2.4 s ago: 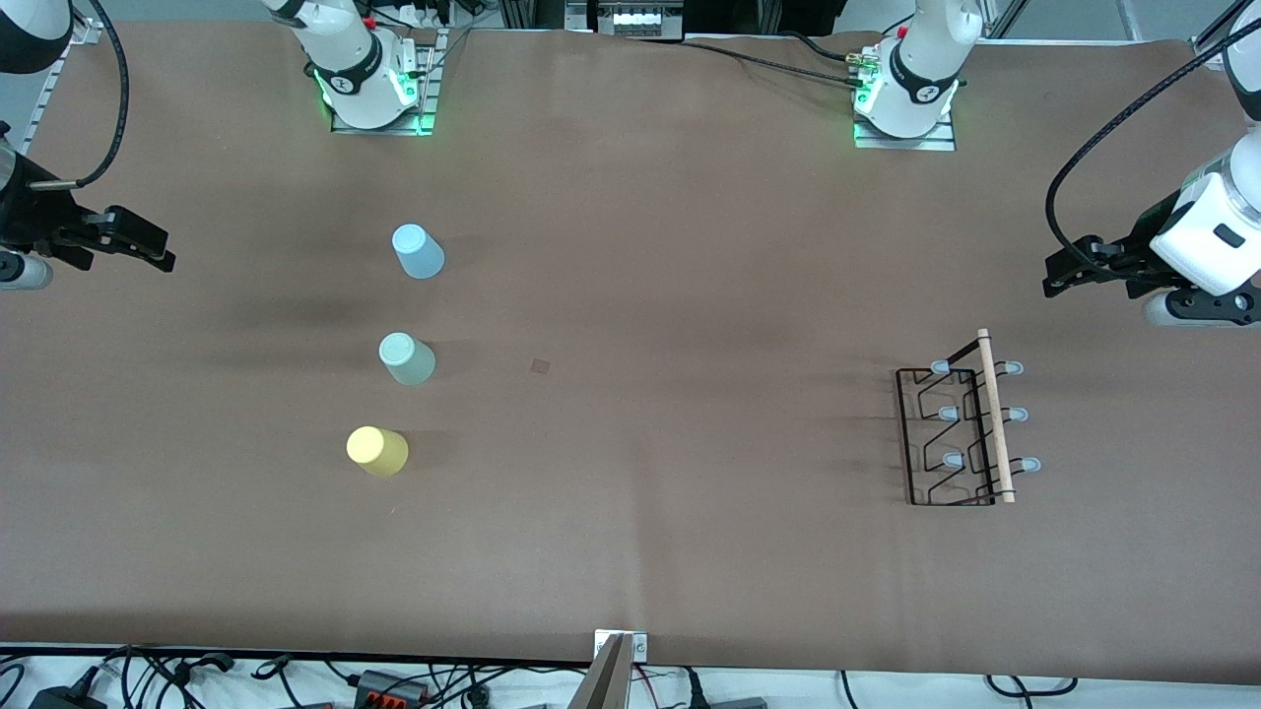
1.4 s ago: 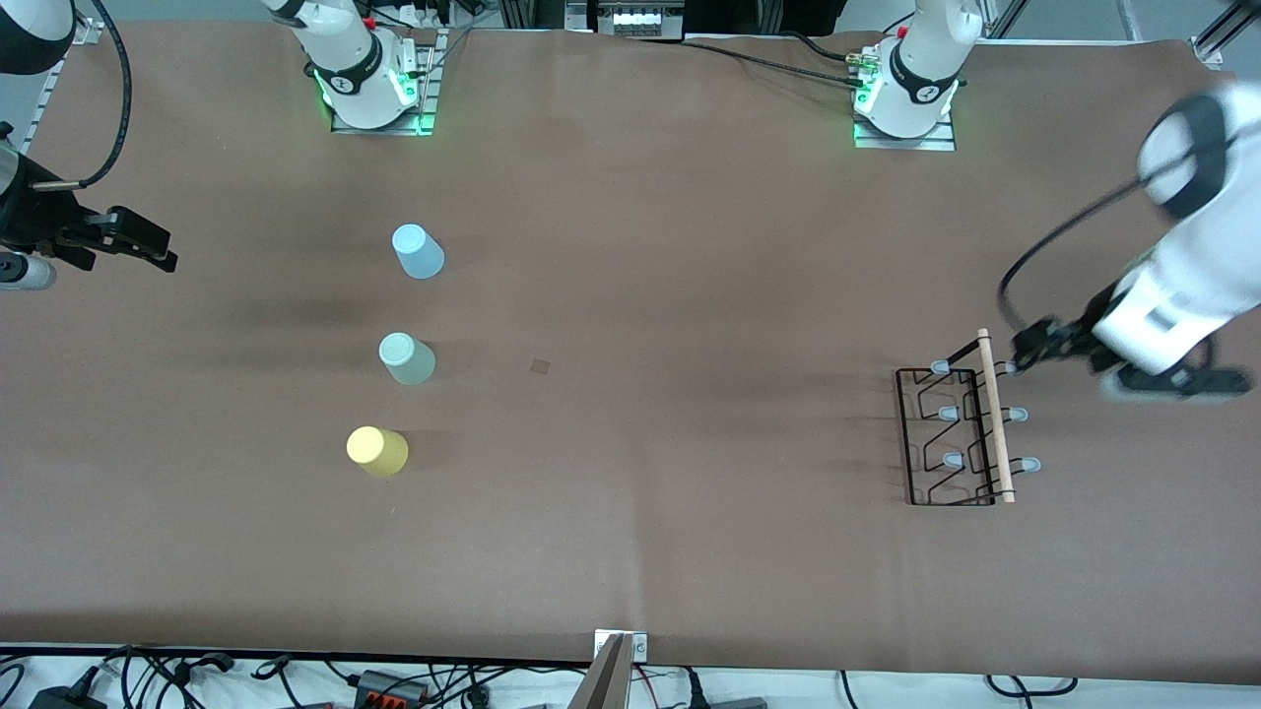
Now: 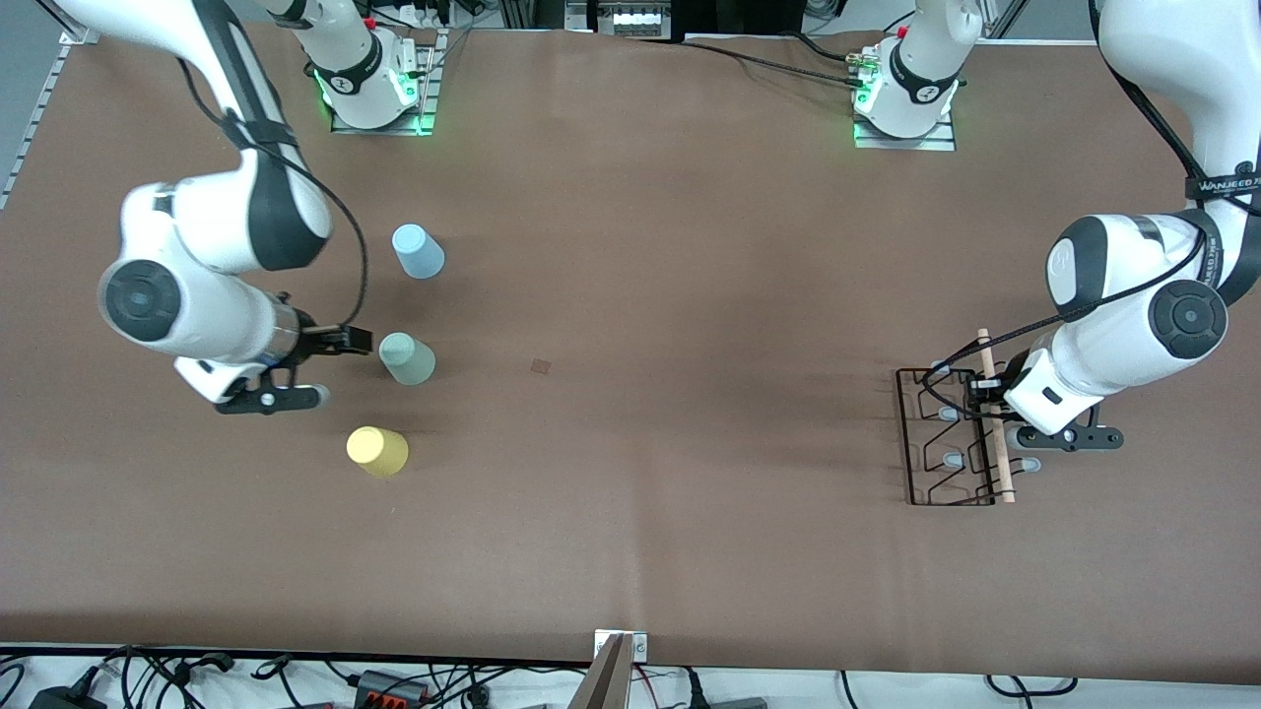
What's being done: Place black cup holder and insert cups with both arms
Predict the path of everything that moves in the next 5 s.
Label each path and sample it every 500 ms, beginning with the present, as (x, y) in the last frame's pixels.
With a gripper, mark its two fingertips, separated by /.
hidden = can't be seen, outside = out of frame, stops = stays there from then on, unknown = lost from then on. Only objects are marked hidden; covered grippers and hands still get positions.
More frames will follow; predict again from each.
black wire cup holder with wooden handle: (962, 425) (925, 438) (771, 416) (650, 397) (625, 389) stops
pale green cup: (406, 358) (406, 358) (406, 358) (406, 358) (406, 358) (404, 363) (434, 363) (486, 351) (540, 338) (583, 329) (582, 339)
robot's left gripper: (969, 402)/(997, 402) (951, 404)/(962, 403) (778, 371)/(788, 372) (631, 346)/(641, 346) (614, 354)/(624, 354) (619, 360)/(672, 357) (879, 385)/(950, 377) (1066, 365)/(1141, 360) (1124, 359)/(1197, 349) (1143, 339)/(1220, 329) (1113, 292)/(1188, 280)
robot's right gripper: (301, 353)/(361, 349) (350, 355)/(405, 354) (364, 351)/(417, 352) (369, 350)/(421, 353) (374, 348)/(424, 352) (382, 353)/(417, 355) (400, 352)/(438, 357) (499, 316)/(539, 323) (545, 301)/(584, 309) (563, 304)/(601, 313) (558, 317)/(607, 331)

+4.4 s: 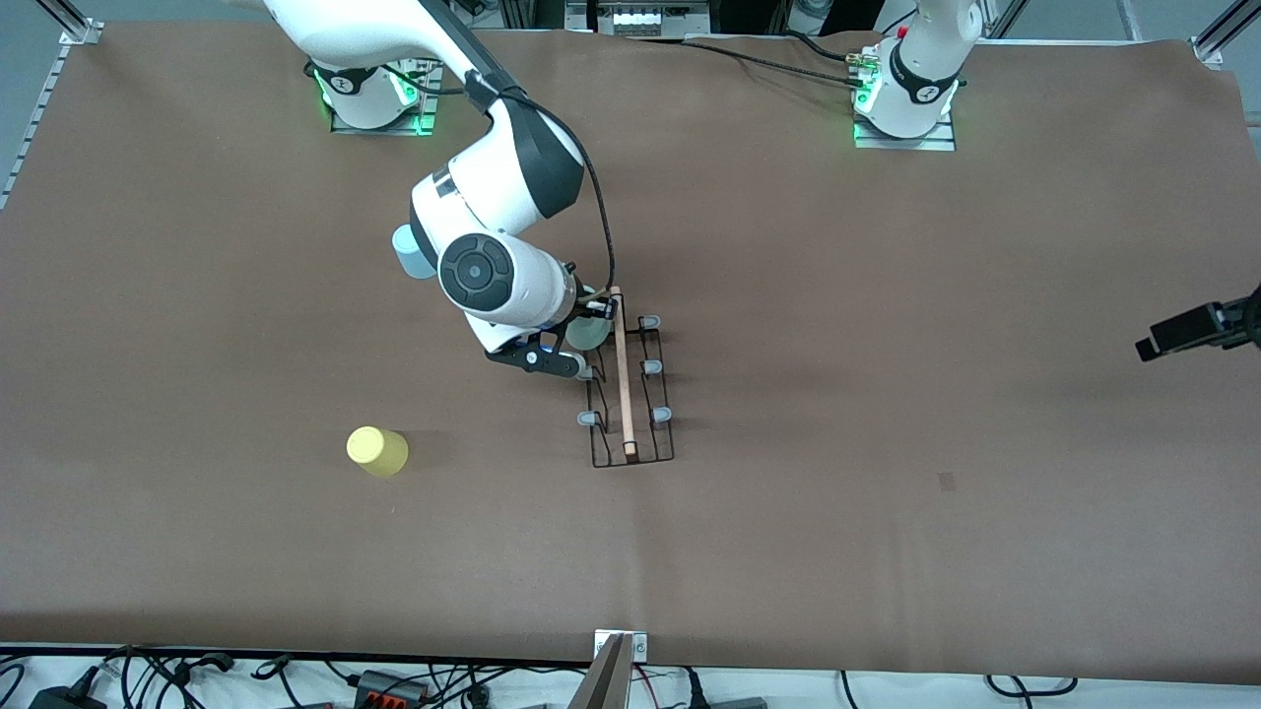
yellow cup: (376, 451) (376, 451) (376, 451) (376, 451) (376, 451) (376, 451) (376, 452) (376, 454) (415, 448) (491, 436) (557, 425)
robot's left gripper: (1143, 351)/(1218, 340) (1113, 298)/(1189, 287) (1097, 285)/(1171, 275) (1097, 271)/(1173, 262) (1096, 265)/(1172, 256) (1094, 267)/(1170, 258) (1094, 267)/(1170, 258) (1098, 268)/(1174, 259) (1107, 268)/(1185, 262) (1120, 268)/(1198, 261) (1127, 269)/(1205, 261)
robot's right gripper: (563, 302)/(601, 310) (562, 315)/(605, 326) (499, 358)/(553, 382) (383, 430)/(435, 453) (332, 456)/(387, 463) (345, 452)/(398, 457) (342, 445)/(396, 451) (350, 445)/(390, 449) (372, 448)/(413, 447) (475, 415)/(517, 415) (528, 413)/(571, 411)

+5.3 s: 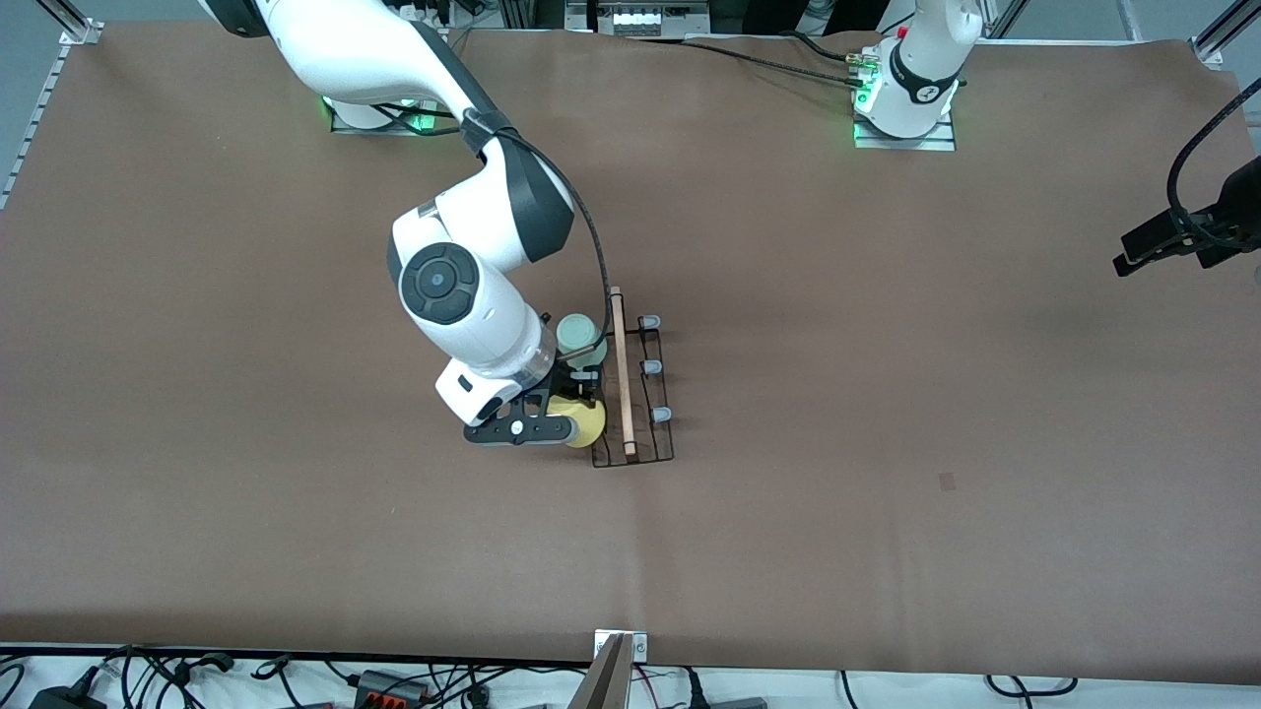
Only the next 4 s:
robot's right gripper: (547, 404)/(589, 402) (556, 413)/(597, 411) (554, 413)/(608, 411) (494, 414)/(556, 417) (342, 411)/(406, 421) (178, 407)/(246, 413) (85, 355)/(158, 358) (103, 314)/(175, 317) (117, 288)/(188, 290)

